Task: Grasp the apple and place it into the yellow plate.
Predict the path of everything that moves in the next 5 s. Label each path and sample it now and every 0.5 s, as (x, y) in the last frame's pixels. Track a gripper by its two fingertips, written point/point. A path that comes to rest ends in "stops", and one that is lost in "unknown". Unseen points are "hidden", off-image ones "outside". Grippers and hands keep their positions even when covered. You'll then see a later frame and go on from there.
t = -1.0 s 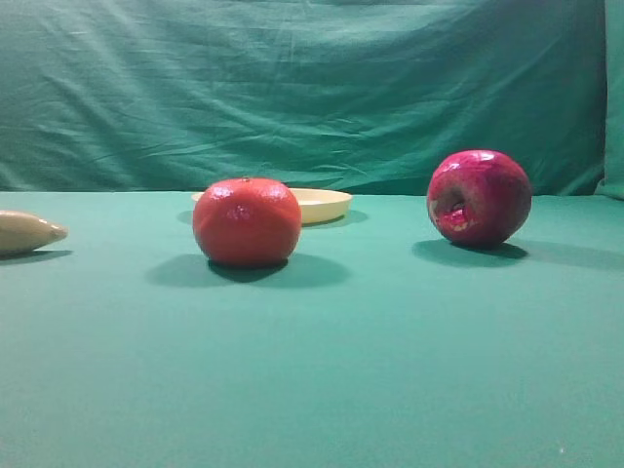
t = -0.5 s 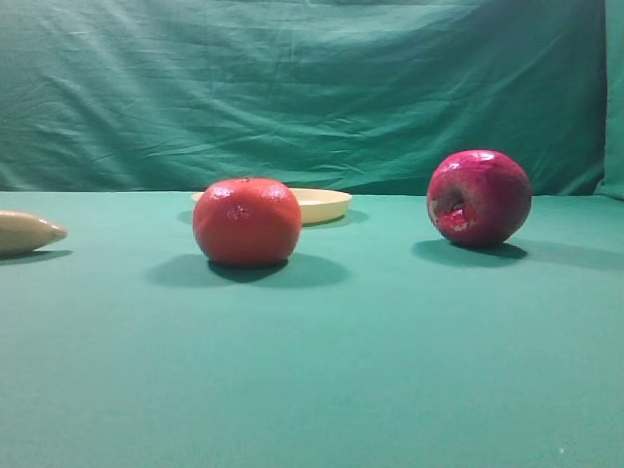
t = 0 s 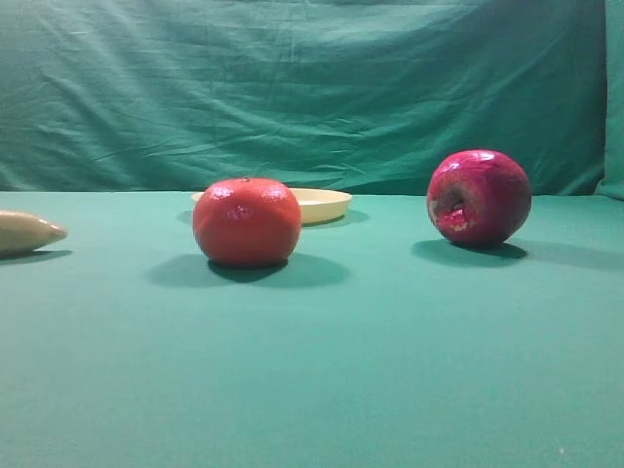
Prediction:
dark red apple: (479, 198) (479, 198) (479, 198) (479, 198) (479, 198) (479, 198) (479, 198) (479, 198) (470, 196) (435, 165) (312, 60)
black robot gripper: outside outside outside outside outside outside outside (441, 76)/(525, 74) (443, 148)/(517, 140) (417, 178)/(480, 168) (289, 66)/(349, 69)

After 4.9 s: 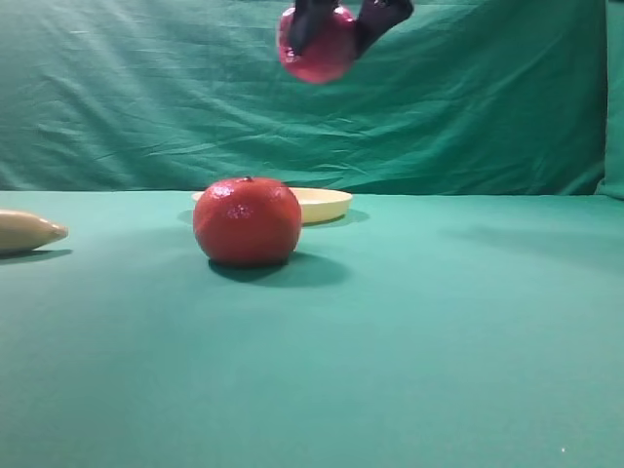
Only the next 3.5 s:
dark red apple: (317, 43) (284, 153) (278, 173) (274, 174) (270, 175) stops
black robot gripper: (295, 52)/(354, 57) (258, 141)/(326, 132) outside outside outside outside outside outside

